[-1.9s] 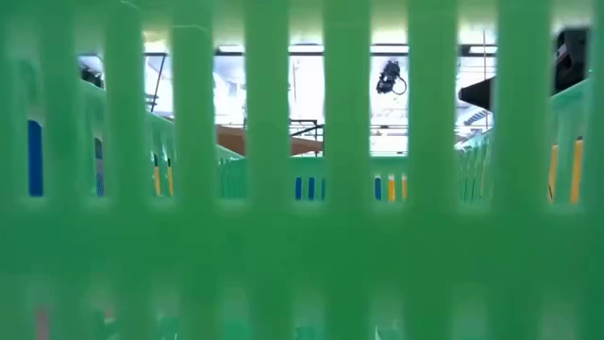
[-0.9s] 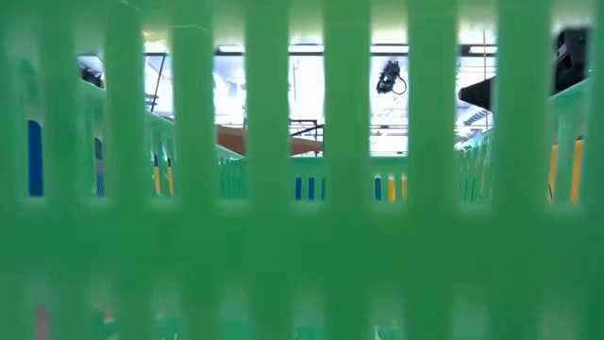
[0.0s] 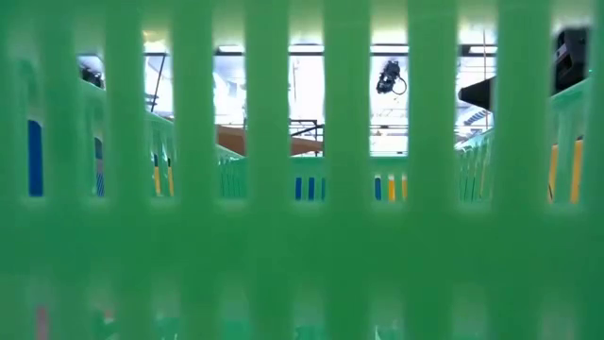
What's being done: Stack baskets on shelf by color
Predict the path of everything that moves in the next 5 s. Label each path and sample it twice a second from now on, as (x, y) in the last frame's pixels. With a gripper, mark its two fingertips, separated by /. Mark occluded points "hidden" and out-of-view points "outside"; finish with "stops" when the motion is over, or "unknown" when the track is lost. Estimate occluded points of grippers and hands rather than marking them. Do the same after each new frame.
right gripper: (459, 94)/(461, 97) (459, 94)/(461, 97) (459, 94)/(461, 97) (459, 94)/(461, 97) (456, 77)/(459, 81) (442, 47)/(446, 51) (434, 50)/(442, 55) (384, 57)/(420, 60) (394, 135)/(430, 135) (400, 175)/(434, 173) (411, 169)/(440, 167)

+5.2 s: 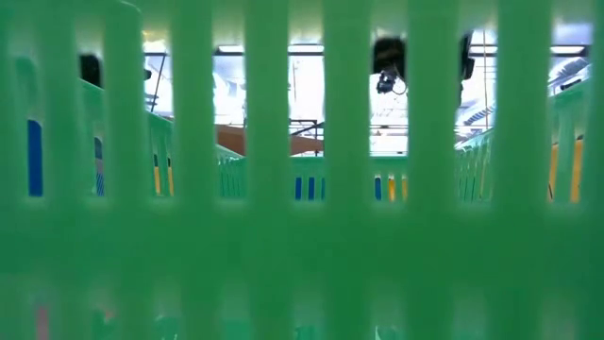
yellow plastic basket: (413, 195) (400, 177) (412, 195) (412, 195) (412, 195) (384, 152) (337, 80) (295, 35) (274, 89) (271, 117) (272, 121)
right gripper: (420, 153)/(445, 151) (406, 191)/(425, 189) (415, 179)/(442, 179) (408, 185)/(430, 185) (401, 191)/(418, 191) (380, 150)/(393, 150) (350, 77)/(359, 78) (319, 32)/(325, 34) (290, 93)/(295, 95) (287, 121)/(293, 122) (284, 114)/(297, 115)

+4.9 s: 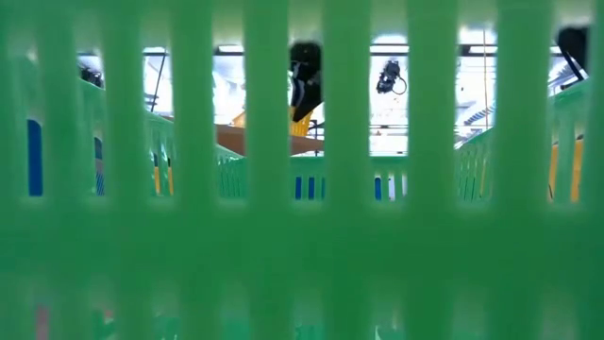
blue plastic basket: (332, 198) (332, 198) (317, 187) (317, 190) (323, 196) (318, 190) (333, 194) (349, 199) (349, 199) (349, 199) (345, 191)
right gripper: (286, 120)/(295, 121) (277, 91)/(303, 93) (323, 140)/(344, 139) (340, 151)/(360, 149) (323, 143)/(350, 141) (334, 162)/(360, 161) (338, 166)/(362, 165) (338, 157)/(364, 157) (347, 161)/(374, 161) (350, 170)/(375, 170) (366, 179)/(375, 179)

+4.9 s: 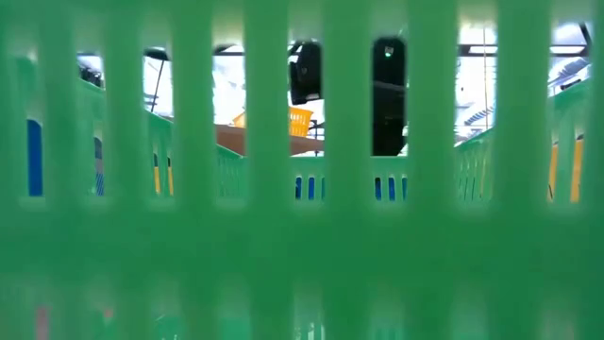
blue plastic basket: (349, 199) (330, 158) (274, 74) (233, 43) (221, 63) (215, 82) (209, 93) (204, 104) (208, 107) (214, 109) (217, 109)
right gripper: (368, 191)/(377, 191) (355, 130)/(363, 131) (284, 45)/(291, 46) (239, 17)/(246, 19) (217, 62)/(224, 63) (219, 84)/(224, 85) (221, 86)/(227, 88) (224, 88)/(230, 90) (224, 92)/(229, 94) (223, 96)/(228, 98) (222, 98)/(228, 100)

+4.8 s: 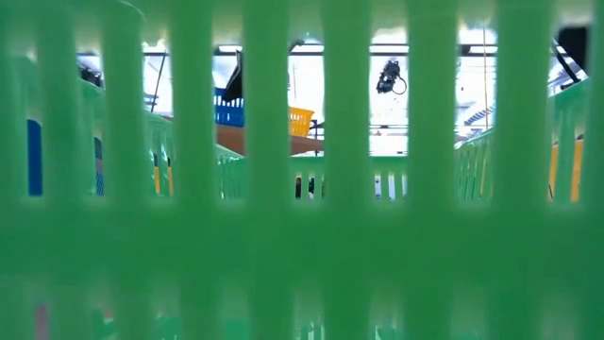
blue plastic basket: (217, 110) (217, 109) (217, 108) (215, 107) (208, 105) stops
right gripper: (222, 98)/(227, 100) (222, 97)/(228, 99) (222, 95)/(228, 98) (222, 95)/(229, 97) (224, 96)/(230, 98) (227, 93)/(235, 96) (266, 88)/(282, 89) (304, 83)/(329, 82) (347, 94)/(366, 88) outside outside

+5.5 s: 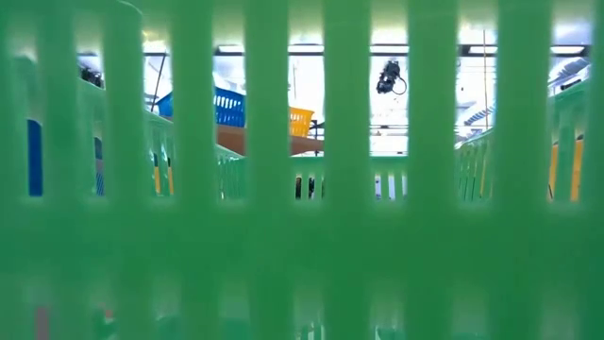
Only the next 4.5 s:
green plastic basket: (302, 170) (302, 170) (303, 170) (306, 102) (289, 42) (197, 17) (146, 30) (119, 52) (111, 70) (104, 82)
left gripper: outside outside outside outside outside outside outside outside (102, 45)/(98, 45) (94, 65)/(91, 64)

